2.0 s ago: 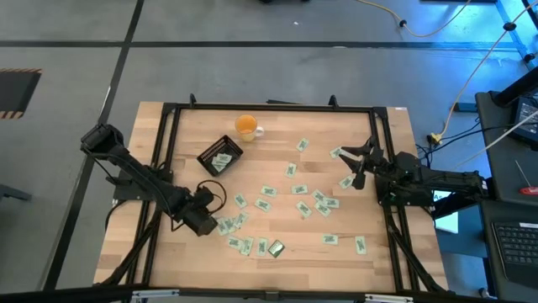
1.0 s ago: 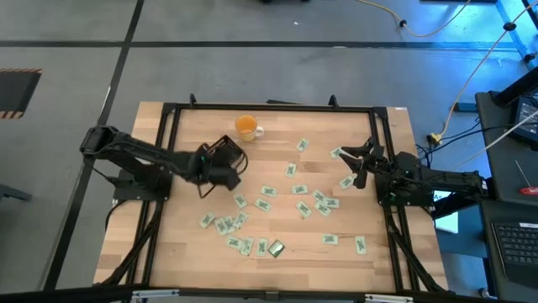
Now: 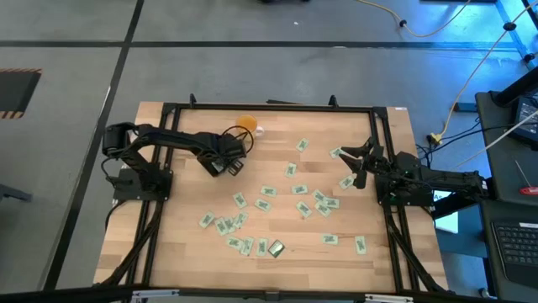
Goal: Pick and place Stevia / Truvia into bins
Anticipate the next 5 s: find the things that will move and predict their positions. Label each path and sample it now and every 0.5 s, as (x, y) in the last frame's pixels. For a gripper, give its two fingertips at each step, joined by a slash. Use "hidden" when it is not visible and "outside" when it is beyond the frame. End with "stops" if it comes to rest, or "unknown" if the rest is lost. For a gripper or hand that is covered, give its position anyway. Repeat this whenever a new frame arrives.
robot's left gripper: (225, 157)/(226, 157) (227, 153)/(229, 155) (252, 150)/(254, 153) (256, 159)/(258, 162) (256, 160)/(258, 163) (256, 160)/(258, 163) (256, 160)/(258, 163) (256, 160)/(258, 163) (257, 160)/(258, 162) (257, 161)/(258, 163) (278, 187)/(277, 189)
robot's right gripper: (339, 154)/(341, 148) (341, 153)/(343, 147) (342, 155)/(345, 150) (347, 171)/(350, 169) (349, 177)/(352, 175) (348, 178)/(354, 174) (352, 179)/(357, 176) (351, 183)/(356, 180) (354, 183)/(356, 182) (353, 181)/(353, 181) (316, 188)/(316, 188)

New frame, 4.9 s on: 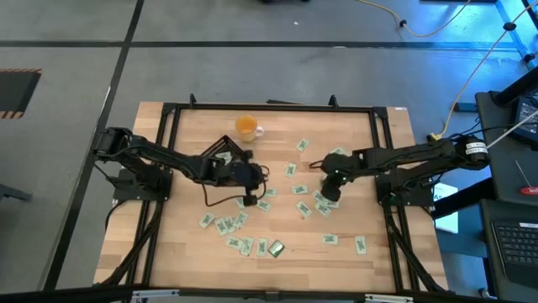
robot's left gripper: (269, 178)/(269, 181) (298, 201)/(297, 207) (306, 197)/(305, 204) (306, 198)/(305, 205) (306, 201)/(305, 202) (304, 202)/(304, 202) (284, 179)/(284, 180) (244, 157)/(244, 157) (227, 153)/(227, 153) (223, 155)/(224, 157) (226, 158)/(228, 160)
robot's right gripper: (323, 184)/(323, 183) (308, 198)/(308, 197) (308, 200)/(308, 200) (305, 199)/(305, 199) (304, 197)/(304, 197) (308, 199)/(307, 197) (322, 198)/(323, 192) (323, 198)/(324, 192) (323, 198)/(324, 191) (325, 199)/(326, 192) (336, 179)/(340, 172)

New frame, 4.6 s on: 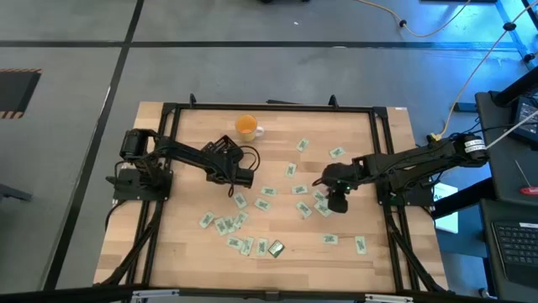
robot's left gripper: (223, 156)/(224, 158) (229, 159)/(231, 161) (251, 165)/(253, 167) (253, 165)/(254, 167) (253, 165)/(254, 167) (253, 165)/(254, 166) (253, 166)/(254, 168) (253, 166)/(254, 168) (253, 166)/(254, 168) (254, 167)/(254, 169) (276, 177)/(276, 179)
robot's right gripper: (327, 199)/(328, 192) (336, 177)/(340, 171) (336, 159)/(341, 154) (341, 152)/(346, 147) (339, 155)/(345, 150) (340, 155)/(342, 154) (340, 156)/(341, 155) (339, 157)/(341, 155) (339, 156)/(339, 156) (337, 156)/(337, 156) (316, 172)/(316, 172)

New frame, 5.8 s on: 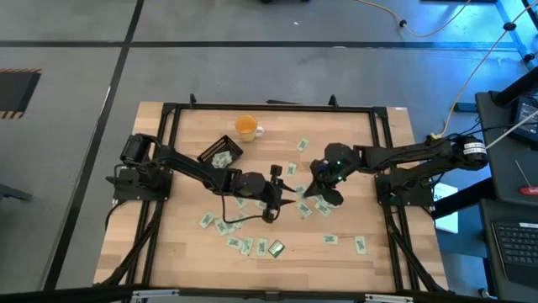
green sweetener packet: (303, 197) (301, 196) (300, 196) (299, 195) (298, 195) (297, 195) hidden hidden hidden hidden (222, 157)
robot's left gripper: (296, 193)/(295, 201) (298, 191)/(296, 199) (299, 196)/(298, 203) (299, 195)/(298, 198) (298, 197)/(298, 197) (288, 193)/(288, 193) (256, 169)/(256, 170) (233, 156)/(233, 156) (225, 152)/(225, 152) (226, 154)/(228, 157) (232, 179)/(232, 182)
robot's right gripper: (305, 196)/(305, 196) (303, 196)/(303, 196) (300, 193)/(300, 193) (300, 193)/(300, 193) (301, 193)/(300, 193) (303, 192)/(301, 186) (305, 193)/(303, 186) (302, 187)/(302, 180) (302, 188)/(301, 181) (299, 187)/(300, 181) (293, 193)/(294, 187)

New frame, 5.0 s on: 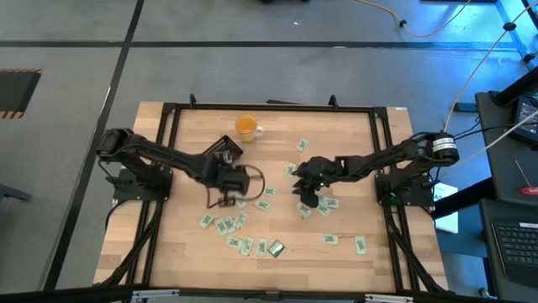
robot's left gripper: (232, 179)/(232, 182) (220, 219)/(219, 223) (211, 215)/(211, 219) (210, 214)/(211, 218) (210, 216)/(210, 216) (216, 210)/(216, 211) (226, 179)/(226, 179) (223, 153)/(224, 153) (221, 154)/(221, 154) (225, 153)/(226, 155) (230, 161)/(231, 164)

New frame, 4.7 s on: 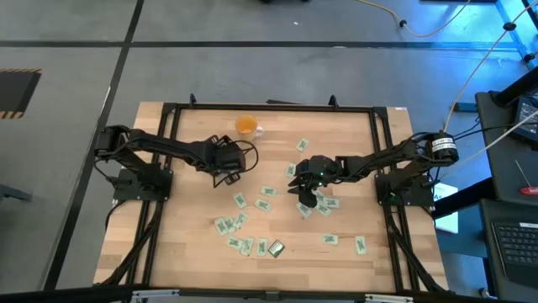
green sweetener packet: (240, 200) (240, 200) hidden hidden hidden hidden hidden hidden (214, 164) stops
robot's left gripper: (228, 157)/(230, 159) (243, 169)/(244, 172) (241, 197)/(241, 200) (240, 204)/(240, 209) (238, 206)/(238, 206) (224, 175)/(224, 175) (214, 165)/(214, 165) (218, 162)/(220, 164) (243, 199)/(243, 203) (245, 216)/(244, 220) (243, 217)/(243, 219)

